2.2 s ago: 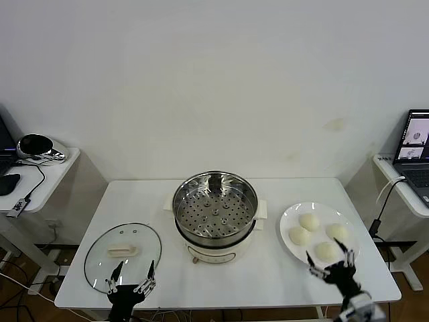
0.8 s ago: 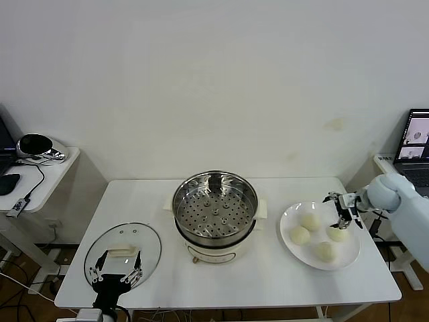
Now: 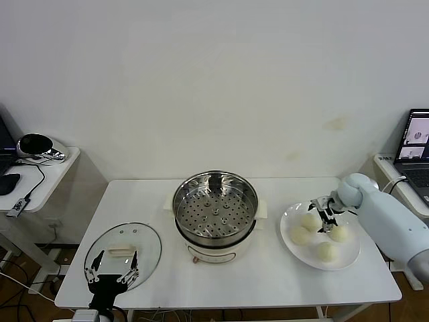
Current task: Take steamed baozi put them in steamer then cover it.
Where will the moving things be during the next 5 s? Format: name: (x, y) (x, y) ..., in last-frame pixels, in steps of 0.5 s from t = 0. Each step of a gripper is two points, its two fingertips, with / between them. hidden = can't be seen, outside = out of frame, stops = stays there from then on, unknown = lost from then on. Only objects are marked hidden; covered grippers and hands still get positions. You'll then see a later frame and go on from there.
white baozi: (309, 222) (309, 222) (309, 213) (299, 187) (261, 166) (218, 176) (212, 191) stops
robot's left gripper: (105, 249)/(138, 250) (104, 249)/(137, 250) (105, 247)/(138, 248) (108, 247)/(141, 248) (105, 246)/(138, 248) (102, 248)/(135, 249) (102, 247)/(134, 248) (100, 246)/(133, 246) stops
robot's right gripper: (310, 210)/(318, 231) (312, 214)/(317, 228) (312, 201)/(317, 215) (292, 167)/(299, 182) (240, 156)/(250, 170) (211, 175)/(225, 184) (207, 185)/(222, 192) (205, 182)/(227, 189) (231, 164)/(250, 182) (294, 189)/(306, 213) (309, 211)/(319, 235)

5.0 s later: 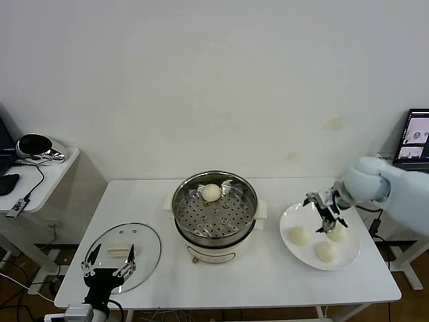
white baozi: (300, 235) (300, 235) (300, 235) (298, 232) (290, 208) (276, 183) (232, 193) (197, 203) (191, 209) stops
robot's left gripper: (101, 243)/(134, 244) (96, 244)/(130, 244) (95, 244)/(128, 244) (95, 244)/(129, 244) (99, 242)/(133, 242) (98, 240)/(132, 240) (96, 238)/(130, 238) (95, 237)/(130, 236) (97, 237)/(131, 237) (99, 236)/(133, 237) (101, 239)/(135, 239)
robot's right gripper: (308, 210)/(319, 234) (306, 220)/(315, 243) (297, 223)/(305, 245) (297, 226)/(302, 238) (303, 200)/(306, 213) (264, 172)/(267, 186) (215, 185)/(218, 199) (195, 200)/(196, 213) (196, 194)/(198, 216) (247, 178)/(254, 202) (307, 196)/(318, 221)

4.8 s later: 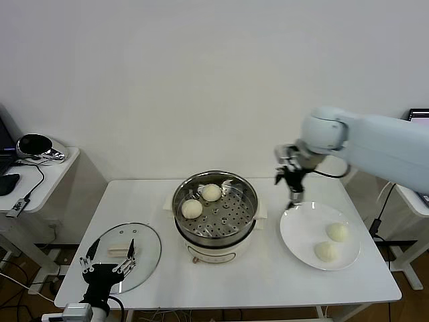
white baozi: (326, 252) (326, 252) (326, 252) (326, 250) (328, 244) (324, 228) (290, 186) (230, 186) (214, 213) (216, 226) (216, 226)
robot's right gripper: (291, 188)/(301, 213) (326, 213)/(337, 238) (330, 233)/(342, 257) (326, 240)/(337, 264) (326, 242)/(333, 259) (325, 215)/(331, 231) (278, 165)/(286, 182) (221, 183)/(235, 197) (207, 209)/(225, 217) (206, 219)/(229, 227) (229, 186)/(251, 202)

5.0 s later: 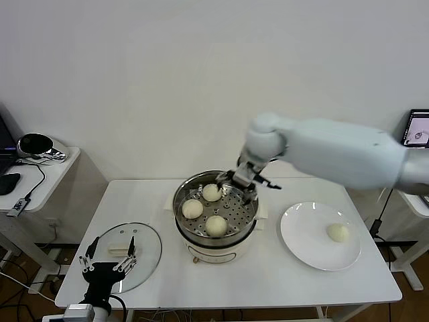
white baozi: (337, 232) (337, 232) (337, 232) (337, 232) (337, 232) (332, 220) (317, 193) (287, 180) (252, 190) (238, 200) (237, 205)
robot's left gripper: (100, 236)/(134, 236) (106, 235)/(140, 237) (107, 237)/(141, 239) (106, 239)/(140, 240) (106, 238)/(140, 240) (104, 238)/(139, 239) (108, 235)/(142, 237) stops
robot's right gripper: (229, 186)/(251, 202) (299, 181)/(312, 205) (339, 204)/(348, 228) (343, 216)/(350, 239) (338, 221)/(343, 241) (339, 218)/(343, 234) (326, 184)/(328, 201) (274, 162)/(276, 181) (241, 179)/(244, 198) (241, 192)/(244, 210) (238, 196)/(241, 213)

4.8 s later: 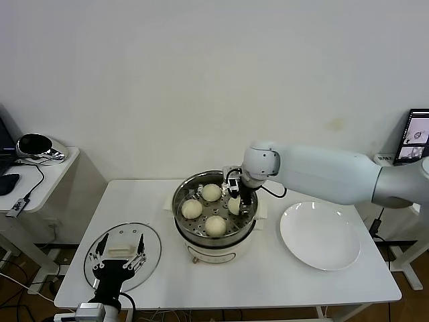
glass lid with cream handle: (123, 258) (123, 258) (123, 258) (123, 258) (123, 258) (123, 258) (123, 258) (123, 258) (123, 258) (120, 259) (104, 247)
robot's left gripper: (109, 232)/(143, 233) (108, 232)/(143, 233) (105, 231)/(139, 232) (93, 239)/(128, 241) (75, 252)/(102, 265) (96, 241)/(107, 258) (111, 236)/(117, 253) (118, 229)/(122, 246) (116, 228)/(120, 240) (117, 233)/(118, 236) (101, 221)/(102, 223)
robot's right gripper: (239, 196)/(241, 213) (238, 195)/(240, 213) (233, 181)/(234, 205) (235, 164)/(222, 188) (299, 171)/(274, 181) (377, 205)/(344, 205) (402, 224)/(366, 220) (412, 233)/(374, 228) (411, 234)/(374, 228) (411, 233)/(374, 228) (404, 232)/(367, 228)

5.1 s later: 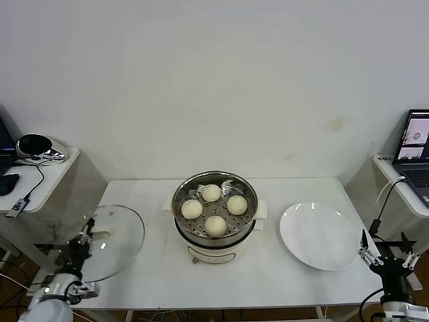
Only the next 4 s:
glass lid with cream handle: (101, 243) (113, 215) (160, 203) (193, 199) (205, 201) (210, 203) (214, 205) stops
robot's left gripper: (95, 216)/(96, 218) (101, 185)/(103, 187) (150, 170)/(151, 172) (189, 168)/(190, 170) (207, 171)/(207, 173) (213, 175)/(214, 177) (211, 176)/(211, 178) (208, 170)/(210, 180) (198, 184)/(210, 205)
robot's right gripper: (402, 231)/(365, 228) (384, 233)/(349, 230) (372, 235)/(338, 233) (366, 236)/(332, 236) (363, 236)/(330, 236) (363, 237)/(330, 237) (361, 237)/(328, 237) (360, 237)/(327, 237) (357, 237)/(325, 237)

